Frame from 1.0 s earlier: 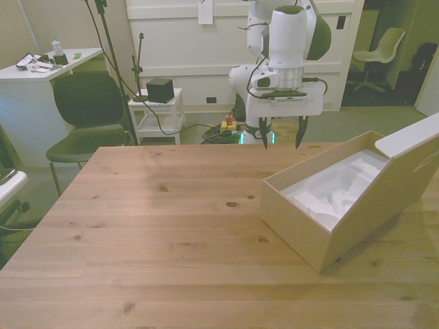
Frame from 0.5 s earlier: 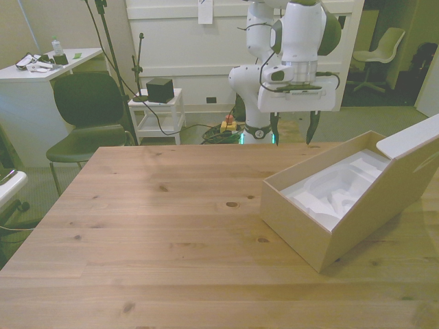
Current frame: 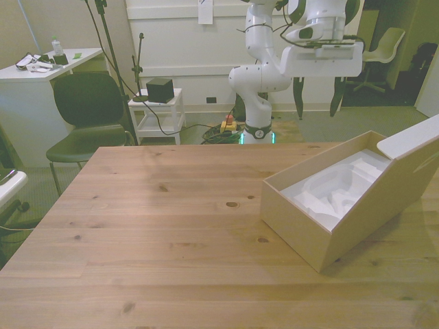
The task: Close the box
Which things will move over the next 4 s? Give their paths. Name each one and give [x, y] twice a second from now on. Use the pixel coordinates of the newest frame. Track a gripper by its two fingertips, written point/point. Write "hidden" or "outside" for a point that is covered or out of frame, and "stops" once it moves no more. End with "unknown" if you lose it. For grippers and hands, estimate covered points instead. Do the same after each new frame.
robot gripper: [300, 119]/[331, 117] [328, 92]/[360, 93] [361, 75]/[392, 77] [391, 70]/[415, 72] [418, 73]/[432, 76] [438, 82]/[438, 85] outside [438, 136]/[438, 138] [370, 127]/[402, 129]

